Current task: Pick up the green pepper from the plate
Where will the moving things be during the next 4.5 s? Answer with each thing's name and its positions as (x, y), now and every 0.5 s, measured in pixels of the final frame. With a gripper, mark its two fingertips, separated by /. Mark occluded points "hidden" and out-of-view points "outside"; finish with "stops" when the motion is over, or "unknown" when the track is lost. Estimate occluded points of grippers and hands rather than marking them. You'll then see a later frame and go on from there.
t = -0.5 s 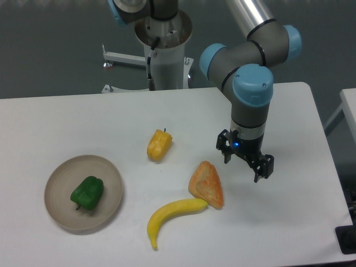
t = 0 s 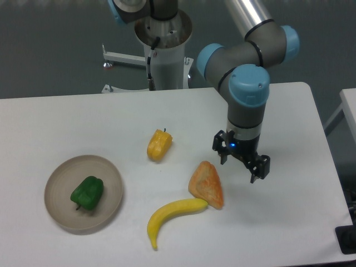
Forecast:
green pepper: (87, 193) (87, 193) (87, 193) (87, 193) (87, 193) (87, 193) (86, 194) (132, 187) (177, 180) (222, 173)
black two-finger gripper: (222, 164)/(253, 182) (179, 168)/(210, 184) (136, 172)/(167, 186) (92, 177)/(125, 187) (76, 182)/(108, 193) (73, 185)/(103, 196) (78, 187)/(96, 195) (124, 180)/(143, 188) (170, 172)/(190, 181) (216, 164)/(237, 175)

